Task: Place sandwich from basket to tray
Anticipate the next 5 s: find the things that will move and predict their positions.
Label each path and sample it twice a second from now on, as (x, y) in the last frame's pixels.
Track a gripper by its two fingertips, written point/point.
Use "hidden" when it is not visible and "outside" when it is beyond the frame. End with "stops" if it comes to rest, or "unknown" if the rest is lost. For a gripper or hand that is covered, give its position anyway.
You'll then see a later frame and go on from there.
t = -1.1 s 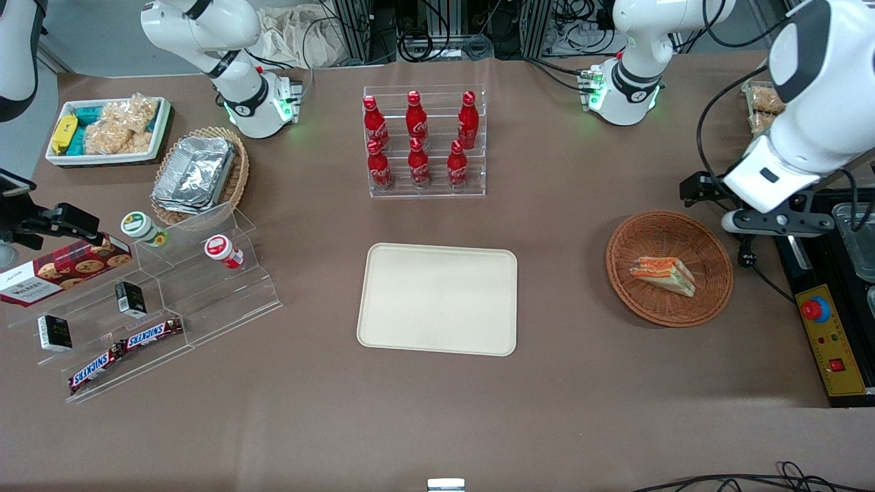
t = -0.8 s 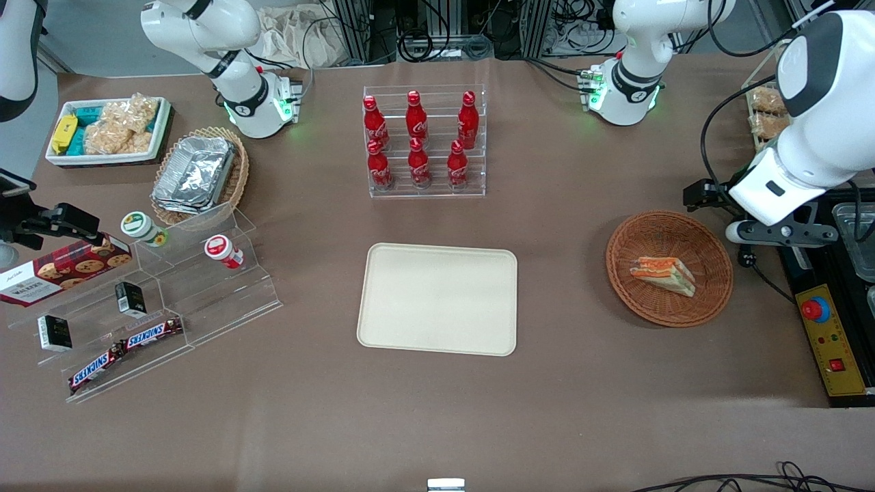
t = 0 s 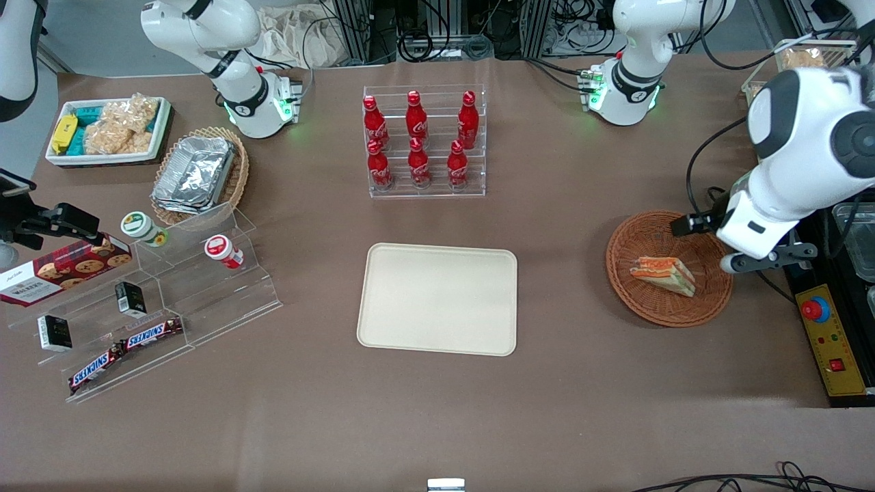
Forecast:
wrapped triangular sandwich: (664, 275) (664, 275) (664, 275) (664, 275) (664, 275) (664, 275) (674, 273) (685, 272) (672, 272) (561, 269) hidden
gripper: (679, 239)/(725, 231) (674, 262)/(704, 236) (676, 277)/(701, 249) (672, 282)/(693, 252) (666, 287)/(687, 258) (660, 291)/(679, 264) (663, 284)/(671, 273) (686, 279)/(694, 274) (666, 270)/(677, 267) (543, 256)/(553, 258) (490, 282)/(499, 285)

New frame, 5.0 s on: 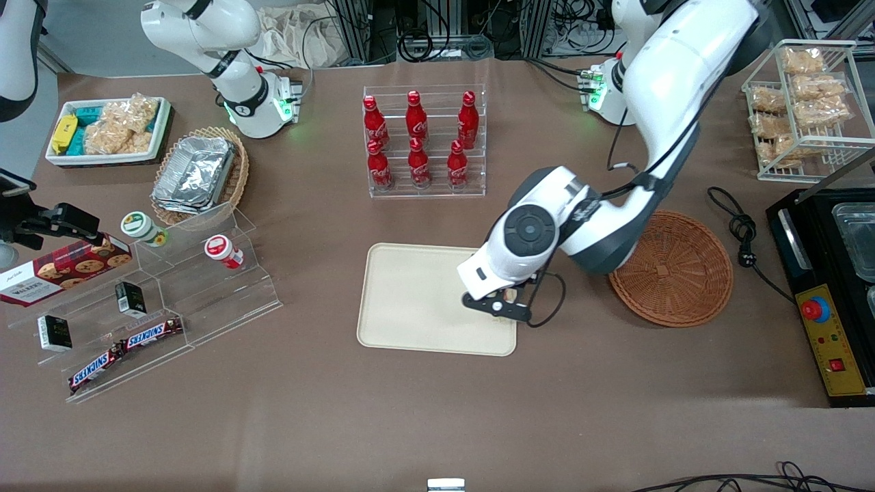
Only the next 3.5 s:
gripper: (491, 280)/(500, 283) (474, 297)/(482, 300) (468, 293)/(487, 299) (464, 290)/(499, 302) (499, 262)/(540, 273) (563, 225)/(612, 225) (665, 221)/(714, 206) (705, 230)/(753, 215)

